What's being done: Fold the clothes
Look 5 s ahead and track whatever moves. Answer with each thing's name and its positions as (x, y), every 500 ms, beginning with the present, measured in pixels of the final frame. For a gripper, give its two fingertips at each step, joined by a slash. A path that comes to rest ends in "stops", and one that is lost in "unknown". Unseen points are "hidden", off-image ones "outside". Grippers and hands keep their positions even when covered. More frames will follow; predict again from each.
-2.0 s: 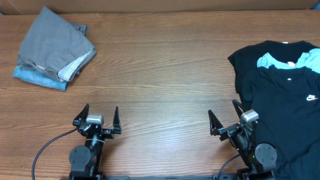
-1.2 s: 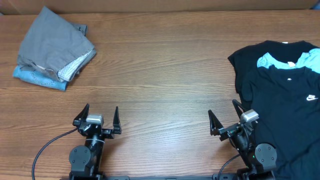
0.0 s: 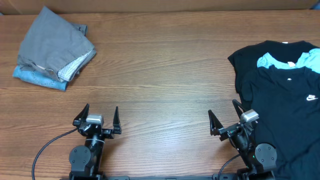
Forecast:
robot's left gripper: (89, 105)/(117, 107) (89, 105)/(117, 107) (89, 105)/(117, 107) (89, 105)/(117, 107) (89, 105)/(117, 107) (89, 105)/(117, 107) (89, 105)/(117, 107) (89, 105)/(117, 107) (89, 104)/(116, 107) (100, 103)/(126, 111) (87, 81)/(116, 84)
robot's right gripper: (210, 112)/(233, 102) (210, 112)/(233, 102) (210, 112)/(233, 102) (210, 112)/(233, 102) (210, 112)/(233, 102) (210, 112)/(233, 102) (210, 112)/(233, 102) (210, 112)/(233, 102) (209, 113)/(231, 102) (209, 113)/(230, 103) (218, 100)/(243, 101)

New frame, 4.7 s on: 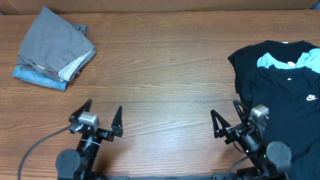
black Nike T-shirt: (289, 119) (289, 119) (289, 119) (289, 119) (289, 119) (286, 115) (271, 105) (230, 102) (210, 104) stops
robot's left gripper: (91, 99)/(120, 106) (85, 64)/(115, 66) (95, 68)/(123, 69) (97, 77)/(124, 78) (99, 82)/(125, 82) (102, 83)/(123, 82) (101, 83)/(122, 82) (62, 70)/(98, 70) (106, 61)/(133, 67) (168, 54)/(182, 63) (180, 63)/(183, 64)
robot's right gripper: (213, 112)/(235, 103) (218, 82)/(245, 83) (250, 66)/(264, 75) (254, 66)/(266, 75) (259, 70)/(265, 75) (268, 74)/(268, 74) (265, 37)/(265, 37) (165, 73)/(184, 61) (217, 37)/(242, 36) (225, 52)/(249, 55) (225, 65)/(248, 69)

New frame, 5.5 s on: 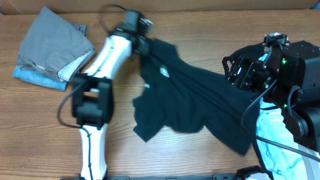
black Nike T-shirt: (187, 96) (172, 86) (156, 75) (156, 75) (156, 75) (156, 75) (156, 75) (159, 78) (167, 84) (167, 88) (167, 91)
robot's left gripper: (140, 43)/(140, 43) (106, 45)/(123, 45) (88, 69)/(115, 67) (94, 100)/(120, 96) (122, 116)/(134, 113) (120, 125)/(120, 125) (102, 123)/(102, 123) (114, 121)/(126, 119) (118, 121)/(133, 121) (117, 138)/(117, 138) (110, 102)/(118, 101)
robot's right gripper: (225, 66)/(248, 70) (223, 65)/(247, 70) (222, 67)/(250, 73) (223, 79)/(247, 90) (223, 83)/(243, 97) (219, 92)/(238, 105) (216, 108)/(228, 117) (221, 119)/(221, 119) (238, 119)/(238, 119) (240, 121)/(240, 121) (240, 121)/(240, 121)

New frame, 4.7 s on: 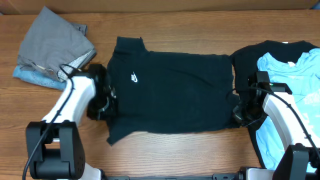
robot's left gripper: (112, 122)/(112, 122) (111, 113)/(119, 111) (115, 130)/(123, 129) (118, 135)/(118, 135) (120, 125)/(120, 125) (116, 111)/(125, 109) (127, 123)/(138, 123) (134, 123)/(134, 123) (132, 115)/(132, 115) (131, 110)/(131, 110) (129, 113)/(129, 113)
robot's right gripper: (240, 125)/(240, 125) (240, 121)/(240, 121) (239, 119)/(239, 119) (239, 119)/(240, 119) (240, 125)/(240, 125) (238, 123)/(240, 124) (237, 121)/(241, 124) (237, 122)/(241, 124) (234, 127)/(237, 129) (235, 126)/(235, 127) (239, 115)/(239, 115)

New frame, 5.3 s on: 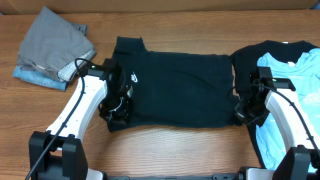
black Nike T-shirt: (167, 89) (169, 94) (169, 97) (163, 99) (149, 103) (143, 105) (143, 105) (146, 104) (159, 102) stops
robot's left gripper: (128, 123)/(128, 123) (130, 146)/(142, 147) (125, 105)/(125, 105) (126, 115)/(126, 115) (94, 120)/(94, 120) (103, 103)/(105, 102) (96, 75)/(108, 73) (94, 76)/(107, 74) (92, 86)/(107, 85) (109, 106)/(109, 106) (114, 96)/(114, 96)
robot's right gripper: (242, 123)/(242, 123) (239, 122)/(255, 130) (237, 114)/(253, 124) (226, 105)/(240, 113) (222, 83)/(236, 91) (220, 97)/(227, 101) (204, 91)/(214, 95) (217, 85)/(217, 85) (224, 77)/(233, 84) (228, 76)/(239, 83) (227, 81)/(238, 87)

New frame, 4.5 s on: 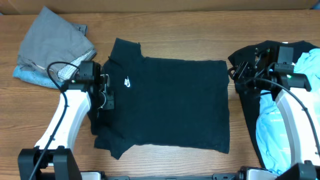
robot's left gripper: (109, 106)/(109, 106) (113, 97)/(113, 97) (112, 85)/(116, 84) (95, 91)/(103, 89) (82, 118)/(91, 113) (88, 131)/(99, 124) (90, 134)/(101, 127) (100, 140)/(106, 135) (105, 133)/(105, 133) (104, 131)/(112, 126) (115, 147)/(122, 142)
robot's right gripper: (229, 75)/(239, 81) (227, 82)/(238, 88) (227, 82)/(238, 89) (226, 99)/(239, 107) (222, 138)/(230, 145) (216, 145)/(222, 151) (219, 147)/(219, 147) (221, 141)/(221, 141) (221, 142)/(222, 142) (223, 135)/(223, 135) (225, 133)/(225, 133)

